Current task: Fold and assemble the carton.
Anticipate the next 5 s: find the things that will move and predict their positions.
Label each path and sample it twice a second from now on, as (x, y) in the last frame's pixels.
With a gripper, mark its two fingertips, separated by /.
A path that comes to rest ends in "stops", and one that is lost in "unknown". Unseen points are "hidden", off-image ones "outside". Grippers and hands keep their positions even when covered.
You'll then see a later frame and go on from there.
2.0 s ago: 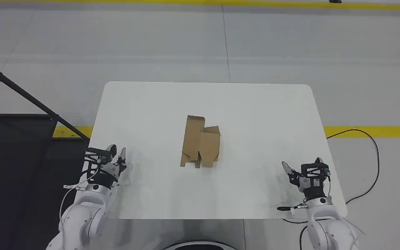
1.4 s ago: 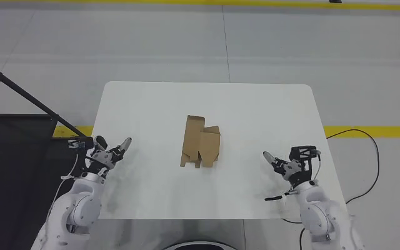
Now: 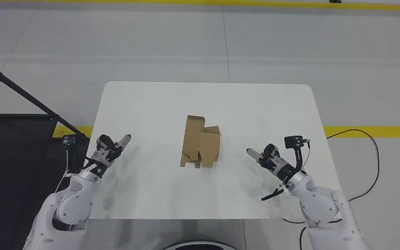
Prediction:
robot's left gripper: (106, 138)/(131, 136) (113, 139)/(133, 135) (121, 138)/(133, 131) (126, 140)/(137, 131) (128, 139)/(130, 124) stops
robot's right gripper: (247, 150)/(267, 148) (240, 147)/(257, 147) (226, 144)/(237, 149) (216, 149)/(229, 151) (209, 148)/(221, 154) (208, 148)/(219, 154) (207, 149)/(217, 156) (206, 149)/(211, 153) (208, 151)/(208, 151) stops

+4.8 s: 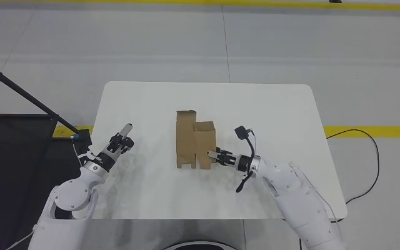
brown cardboard carton: (194, 141) (195, 142) (196, 144) (197, 151) (198, 157) (197, 163) (196, 167) (196, 169) stops
robot's left gripper: (128, 139)/(130, 124) (131, 133)/(122, 120) (137, 133)/(125, 123) (142, 133)/(131, 124) (151, 134)/(131, 130) (152, 136)/(125, 134) (159, 140)/(131, 137) (167, 147)/(146, 146) (166, 143)/(145, 144) (168, 144)/(148, 145) (173, 147)/(158, 152)
robot's right gripper: (208, 152)/(208, 152) (210, 152)/(210, 152) (213, 159)/(213, 159) (212, 160)/(212, 160) (217, 169)/(217, 169) (216, 178)/(216, 178) (216, 178)/(216, 178) (217, 181)/(217, 181) stops

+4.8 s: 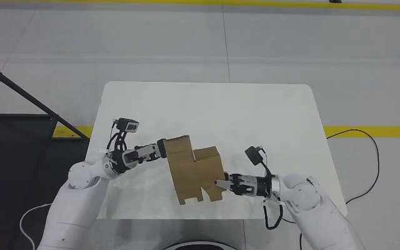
brown cardboard carton: (194, 171) (194, 172) (194, 172) (194, 173) (193, 170) (191, 165) (189, 158) (189, 157) (194, 158) (195, 159) (198, 161)
robot's left gripper: (170, 145)/(151, 148) (175, 148)/(165, 155) (179, 146)/(173, 152) (180, 146)/(177, 150) (179, 148)/(178, 148) (177, 144)/(177, 144) (175, 139)/(175, 139) (176, 138)/(176, 138) (183, 141)/(183, 141) (184, 141)/(184, 141) (188, 141)/(188, 141)
robot's right gripper: (215, 182)/(215, 181) (216, 182)/(216, 182) (216, 183)/(216, 183) (215, 183)/(215, 183) (215, 183)/(215, 183) (219, 192)/(218, 174) (225, 190)/(225, 167) (228, 191)/(226, 165) (223, 192)/(230, 158) (219, 189)/(230, 155) (215, 191)/(229, 151)

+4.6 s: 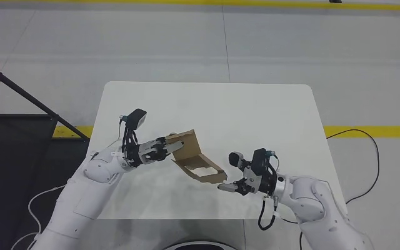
brown cardboard carton: (195, 159) (198, 161) (201, 164) (199, 166) (198, 169) (198, 169) (198, 169) (198, 169) (198, 169) (198, 165) (196, 163)
robot's left gripper: (184, 141)/(184, 141) (189, 142)/(189, 142) (193, 146)/(193, 146) (195, 148)/(194, 148) (195, 148)/(195, 148) (196, 148)/(196, 149) (194, 147)/(194, 147) (194, 147)/(194, 147) (195, 146)/(195, 147) (192, 143)/(192, 143) (191, 142)/(191, 143)
robot's right gripper: (218, 189)/(230, 154) (214, 192)/(228, 151) (208, 196)/(220, 154) (202, 202)/(212, 158) (199, 206)/(207, 159) (197, 207)/(205, 159) (198, 206)/(206, 159) (198, 206)/(206, 158) (197, 205)/(206, 157) (201, 205)/(212, 156) (201, 207)/(211, 158)

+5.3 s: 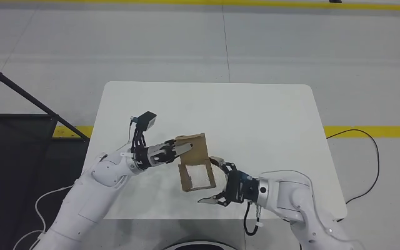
brown cardboard carton: (195, 162) (197, 165) (198, 168) (196, 170) (193, 166) (192, 162) (192, 159) (190, 152) (188, 145) (186, 138) (183, 132)
robot's left gripper: (193, 143)/(193, 144) (193, 144)/(193, 144) (194, 147)/(194, 147) (195, 150)/(195, 150) (193, 146)/(193, 146) (189, 141)/(189, 141) (188, 135)/(188, 135) (182, 125)/(182, 125) (179, 120)/(179, 120) (174, 111)/(174, 111) (169, 107)/(169, 107)
robot's right gripper: (199, 204)/(210, 156) (202, 203)/(213, 156) (199, 210)/(206, 160) (196, 215)/(201, 164) (197, 208)/(205, 158) (206, 203)/(218, 154) (204, 202)/(217, 153) (216, 189)/(238, 146) (222, 185)/(245, 146) stops

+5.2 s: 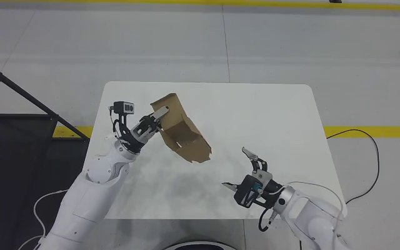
brown cardboard carton: (182, 130) (182, 130) (182, 131) (187, 136) (189, 136) (191, 138) (193, 138) (193, 139) (193, 139) (189, 139) (189, 138)
robot's left gripper: (168, 106)/(168, 106) (167, 105)/(167, 105) (167, 105)/(167, 105) (171, 107)/(171, 107) (174, 111)/(173, 110) (176, 112)/(176, 112) stops
robot's right gripper: (222, 185)/(245, 146) (222, 185)/(245, 146) (222, 185)/(245, 146) (221, 178)/(249, 142) (219, 173)/(252, 141) (210, 168)/(245, 139) (209, 163)/(250, 135) (207, 151)/(238, 128) (208, 145)/(231, 129) (200, 155)/(230, 131) (203, 148)/(225, 132)

